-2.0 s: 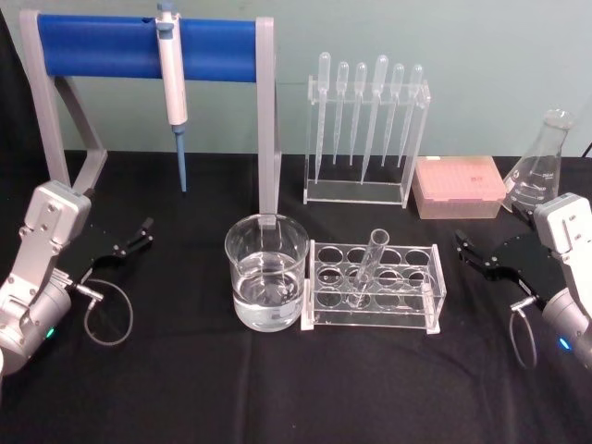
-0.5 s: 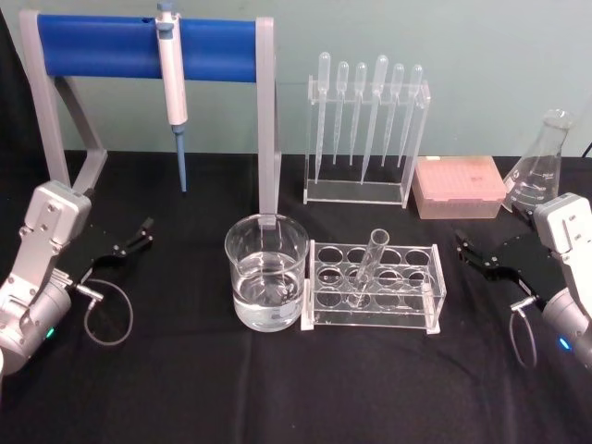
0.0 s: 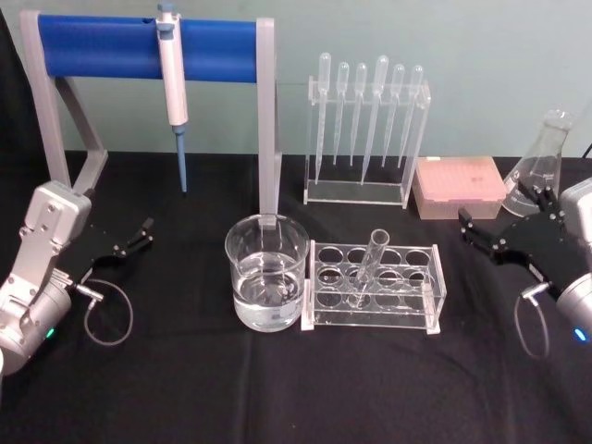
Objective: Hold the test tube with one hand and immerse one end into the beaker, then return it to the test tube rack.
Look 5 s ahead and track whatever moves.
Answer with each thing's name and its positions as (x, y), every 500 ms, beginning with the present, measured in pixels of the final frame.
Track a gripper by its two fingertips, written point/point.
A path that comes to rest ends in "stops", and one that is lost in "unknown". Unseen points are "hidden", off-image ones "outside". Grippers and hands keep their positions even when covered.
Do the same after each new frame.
glass test tube: (368, 269) (368, 269) (368, 269) (368, 269) (368, 269) (368, 269) (368, 269) (368, 269) (367, 268) (365, 267) (384, 232)
robot's right gripper: (464, 217)/(520, 187) (476, 251)/(533, 216) (430, 300)/(481, 258) (368, 296)/(419, 252) (352, 276)/(404, 237) (340, 275)/(392, 238) (336, 277)/(387, 239) (343, 270)/(378, 244) (357, 262)/(370, 252) (360, 259)/(373, 250) (380, 220)/(393, 210)

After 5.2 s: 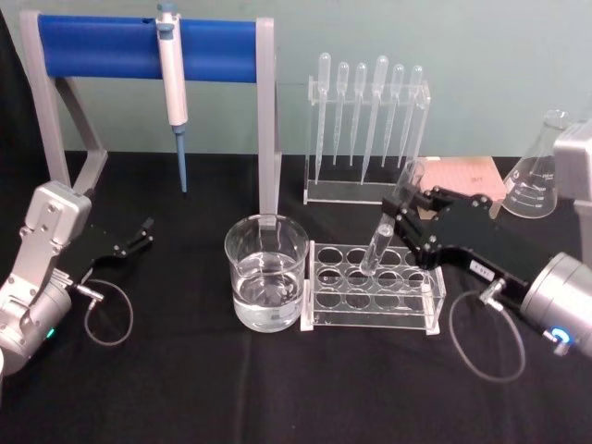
glass test tube: (391, 217) (395, 203) (398, 189) stops
robot's right gripper: (388, 206)/(401, 196) (393, 188)/(406, 177) (393, 175)/(406, 164) stops

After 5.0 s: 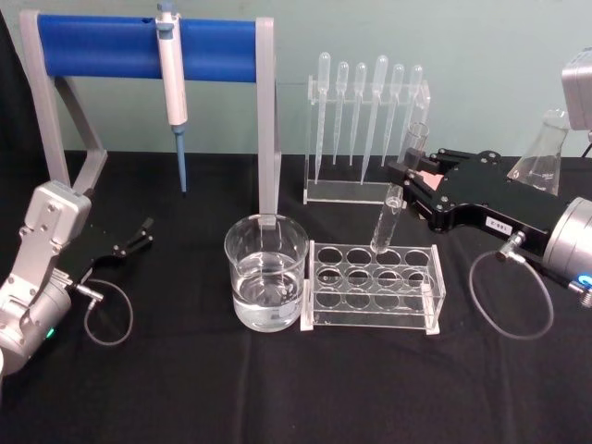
glass test tube: (399, 188) (399, 188) (399, 188) (399, 188) (399, 188) (399, 188) (368, 179) (337, 170) (311, 184) (288, 213) (271, 238)
robot's right gripper: (395, 174)/(407, 163) (394, 174)/(407, 163) (395, 174)/(407, 163) (394, 174)/(407, 163) (394, 174)/(407, 163) (394, 174)/(407, 163) (394, 174)/(407, 163) (351, 146)/(363, 134) (280, 167)/(292, 155) (261, 204)/(272, 192) (265, 226)/(275, 215)

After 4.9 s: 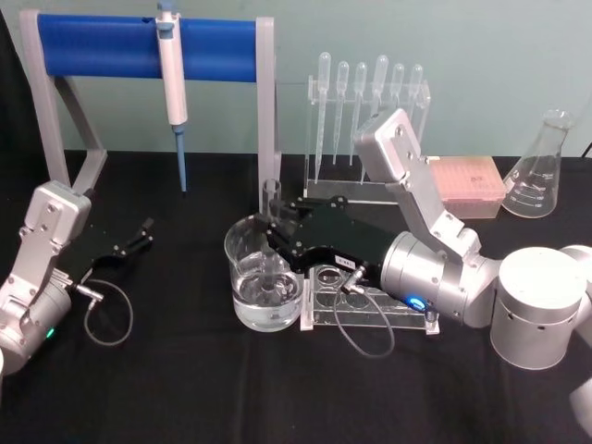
glass test tube: (270, 236) (273, 245) (275, 251) stops
robot's right gripper: (262, 224)/(273, 213) (267, 233)/(278, 223) (266, 243)/(276, 232) stops

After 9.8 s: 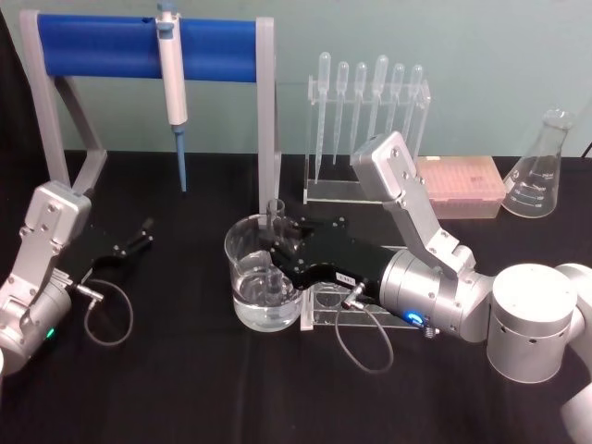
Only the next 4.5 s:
glass test tube: (275, 253) (274, 236) (273, 184) (328, 180) (376, 204) (377, 227) (367, 248) (366, 266) stops
robot's right gripper: (266, 243)/(276, 232) (264, 226)/(275, 215) (261, 169)/(273, 156) (318, 157)/(331, 144) (376, 195)/(389, 184) (375, 203)/(388, 192) (368, 209)/(380, 199) (345, 244)/(380, 218) (343, 218)/(393, 181) (420, 178)/(483, 154)

